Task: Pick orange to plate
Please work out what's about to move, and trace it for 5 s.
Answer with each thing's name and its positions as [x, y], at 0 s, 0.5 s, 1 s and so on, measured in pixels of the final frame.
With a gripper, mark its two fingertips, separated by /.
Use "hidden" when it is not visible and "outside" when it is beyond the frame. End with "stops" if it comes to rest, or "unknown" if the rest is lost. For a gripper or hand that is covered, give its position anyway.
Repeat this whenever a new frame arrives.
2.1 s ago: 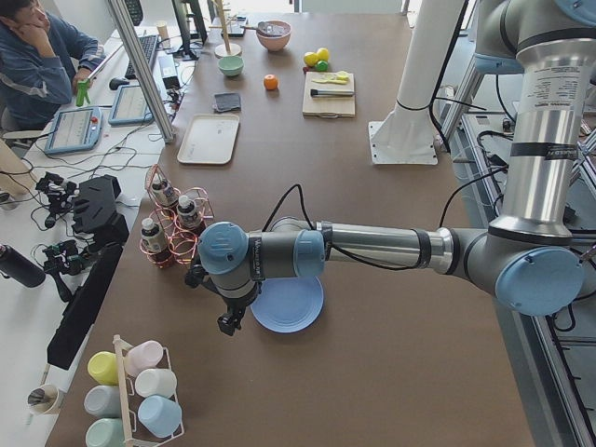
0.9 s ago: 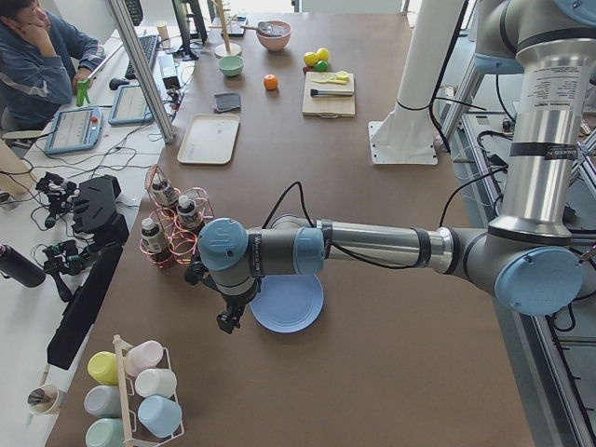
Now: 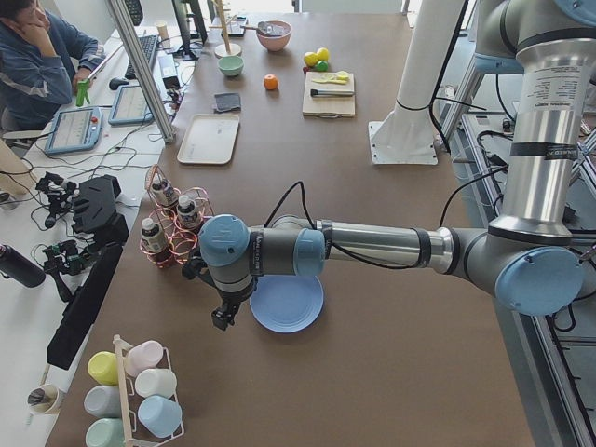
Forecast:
blue plate: [287, 298] [287, 298] [287, 298] [287, 298] [287, 298] [287, 298] [285, 287] [276, 251] [268, 214] [265, 180] [269, 151]
robot's left gripper: [224, 318]/[247, 288] [220, 314]/[244, 286] [229, 321]/[249, 291] [252, 342]/[267, 312] [267, 349]/[281, 320] [272, 346]/[283, 321] [277, 339]/[283, 326] [275, 324]/[276, 322] [263, 270]/[263, 269] [263, 206]/[263, 205] [278, 167]/[278, 166]

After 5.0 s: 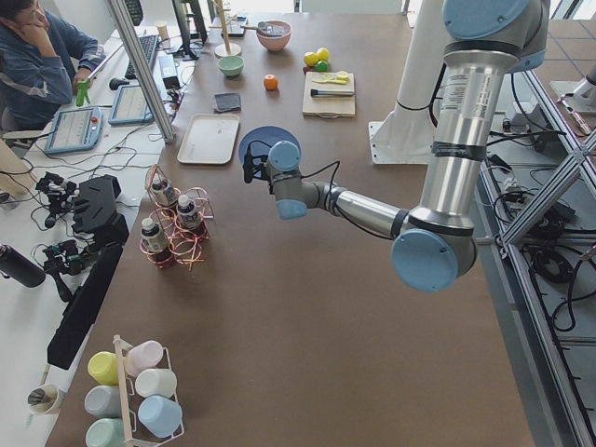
blue plate: [269, 151] [275, 143] [280, 136] stops
orange fruit: [271, 82] [271, 82] [271, 82] [271, 82] [271, 82] [271, 82] [271, 82] [271, 82] [271, 82] [272, 85] [275, 109]
robot's left gripper: [278, 167]/[278, 166] [284, 157]/[284, 156] [282, 153]/[282, 144] [272, 170]/[273, 148] [248, 222]/[256, 197] [242, 270]/[255, 241] [251, 285]/[262, 256] stops
robot's right gripper: [298, 7]/outside [298, 7]/outside [295, 7]/[293, 0] [280, 21]/[279, 13] [268, 57]/[270, 48] [265, 73]/[268, 63] [263, 81]/[265, 72] [266, 84]/[267, 75] [266, 88]/[268, 78] [266, 89]/[269, 80] [269, 110]/[276, 101]

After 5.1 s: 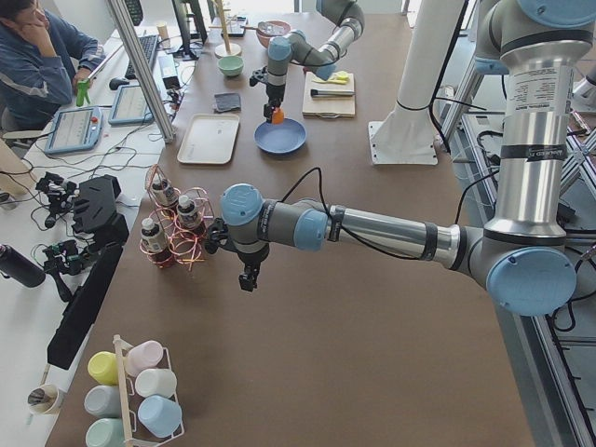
orange fruit: [277, 115] [277, 124] [282, 133] stops
robot's left gripper: [253, 286]/[264, 256] [254, 289]/[265, 259] [255, 291]/[265, 261] [256, 294]/[265, 264] [259, 304]/[267, 273] [261, 306]/[268, 275] [262, 308]/[268, 277] [263, 310]/[269, 279] stops
robot's right gripper: [269, 118]/[276, 110] [271, 135]/[279, 127] [276, 139]/[283, 130] [265, 128]/[273, 117] [259, 86]/[265, 75] [275, 42]/[276, 31] [288, 13]/[285, 4] [296, 6]/outside stops

